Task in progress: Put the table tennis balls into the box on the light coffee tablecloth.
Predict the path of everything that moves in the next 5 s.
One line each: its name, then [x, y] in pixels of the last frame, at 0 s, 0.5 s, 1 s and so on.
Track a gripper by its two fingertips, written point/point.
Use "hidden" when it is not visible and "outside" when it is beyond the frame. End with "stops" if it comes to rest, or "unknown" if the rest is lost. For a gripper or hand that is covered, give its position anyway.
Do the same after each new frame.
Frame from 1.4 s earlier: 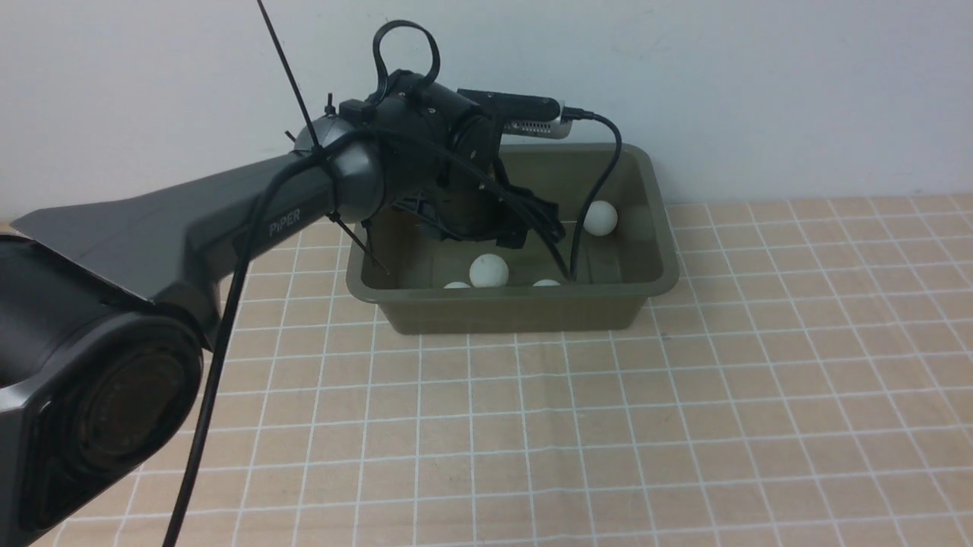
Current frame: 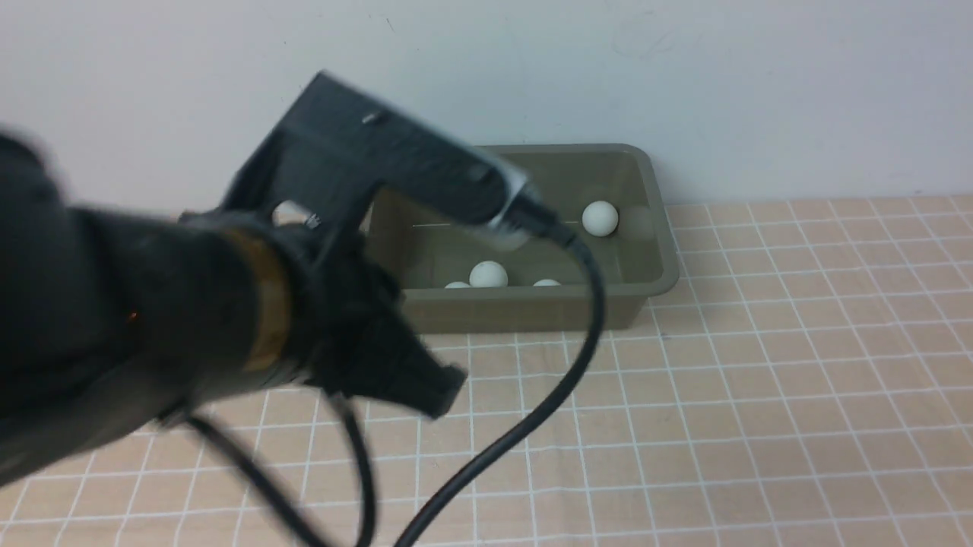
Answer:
robot's left gripper: [387, 312]/[387, 312] [317, 426]/[317, 426] [319, 488]/[319, 488] [304, 455]/[304, 455] [174, 351]/[174, 351] outside outside outside outside outside outside

